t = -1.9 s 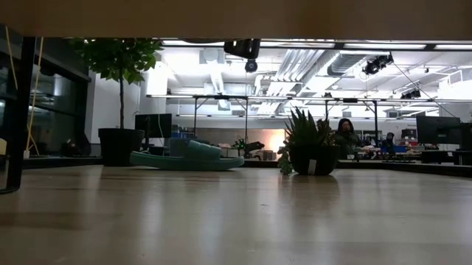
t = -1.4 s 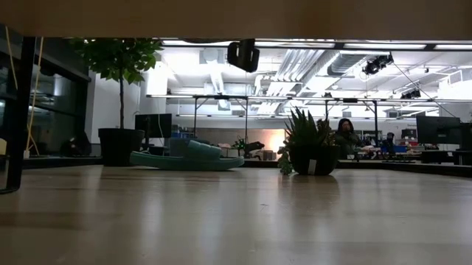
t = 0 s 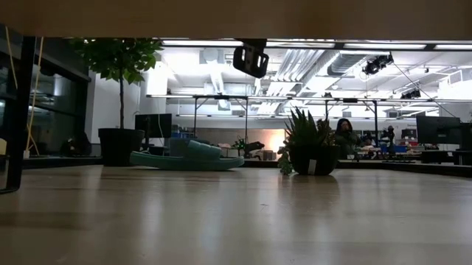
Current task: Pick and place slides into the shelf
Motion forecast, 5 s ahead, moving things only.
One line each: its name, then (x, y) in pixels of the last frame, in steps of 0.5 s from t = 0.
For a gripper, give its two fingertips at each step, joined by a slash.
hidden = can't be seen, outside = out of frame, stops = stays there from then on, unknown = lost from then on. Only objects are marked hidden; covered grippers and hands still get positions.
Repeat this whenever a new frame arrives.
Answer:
left gripper: outside outside outside (218, 69)/(215, 76) (209, 79)/(205, 86) (196, 86)/(192, 92) (184, 87)/(180, 93) (178, 85)/(176, 91) (187, 80)/(184, 87) (196, 78)/(193, 85) (196, 77)/(194, 84)

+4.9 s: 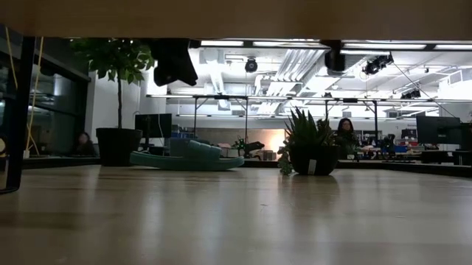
left gripper: (198, 79)/(195, 85) (192, 72)/(190, 78) (176, 85)/(173, 89) (176, 85)/(173, 89) (176, 84)/(173, 88) stops
right gripper: (305, 28)/(304, 38) (260, 40)/(258, 52) (224, 65)/(226, 74) (216, 85)/(219, 95) (210, 93)/(214, 102) (211, 103)/(217, 114) (211, 114)/(219, 126) (209, 114)/(218, 127) (206, 113)/(215, 127) (208, 122)/(218, 136) (212, 129)/(222, 141)

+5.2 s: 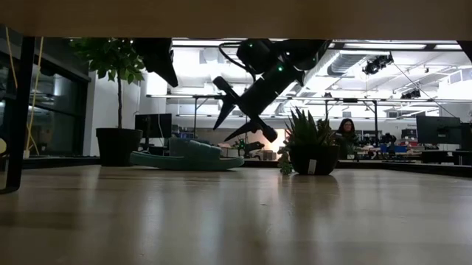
green slide sandal: (187, 157) (187, 157) (187, 157) (187, 157) (187, 157) (187, 155) (196, 147) (205, 139) (217, 113) (228, 70) hidden
left gripper: (178, 83)/(176, 87) (178, 83)/(176, 87) (177, 83)/(175, 87) (177, 83)/(174, 87) (175, 85)/(173, 88) (175, 84)/(173, 88) (174, 84)/(172, 87) (174, 83)/(172, 86) (178, 72)/(176, 76) outside outside
right gripper: (213, 130)/(223, 141) (214, 132)/(225, 143) (212, 138)/(223, 148) (211, 142)/(222, 152) (205, 145)/(217, 154) (204, 143)/(214, 149) (211, 128)/(219, 132) (217, 113)/(223, 115) (229, 85)/(235, 86) outside outside

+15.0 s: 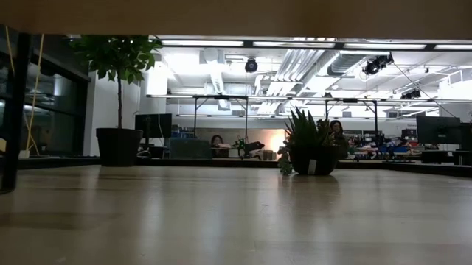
wooden shelf with black frame: (234, 24) (228, 18) stops

